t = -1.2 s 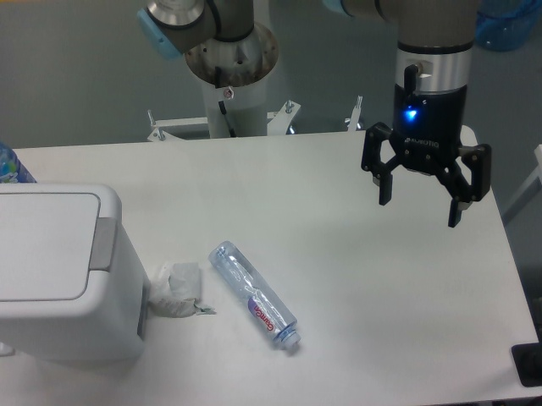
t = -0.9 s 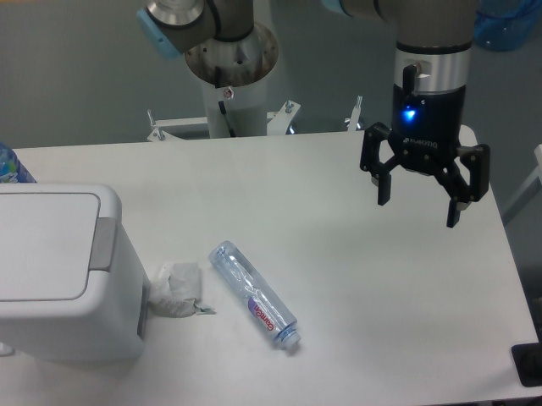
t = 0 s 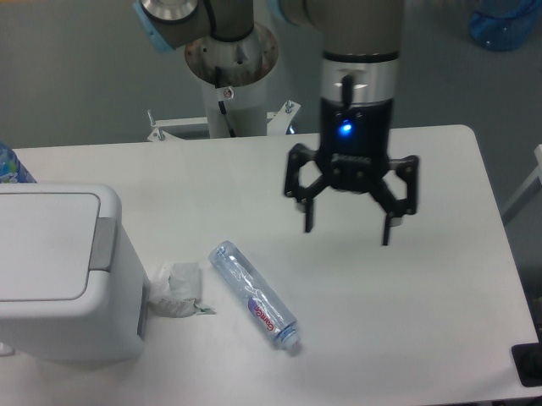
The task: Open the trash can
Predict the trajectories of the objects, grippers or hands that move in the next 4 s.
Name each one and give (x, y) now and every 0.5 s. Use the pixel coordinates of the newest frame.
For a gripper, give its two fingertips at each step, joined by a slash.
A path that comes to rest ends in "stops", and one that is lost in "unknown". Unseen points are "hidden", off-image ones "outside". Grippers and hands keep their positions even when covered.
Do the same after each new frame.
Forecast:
gripper: (386, 239)/(315, 228) (269, 263)/(198, 254) (211, 251)/(144, 241) (184, 247)/(117, 236) (175, 258)/(109, 246) (174, 261)/(109, 249) (170, 262)/(105, 250) stops

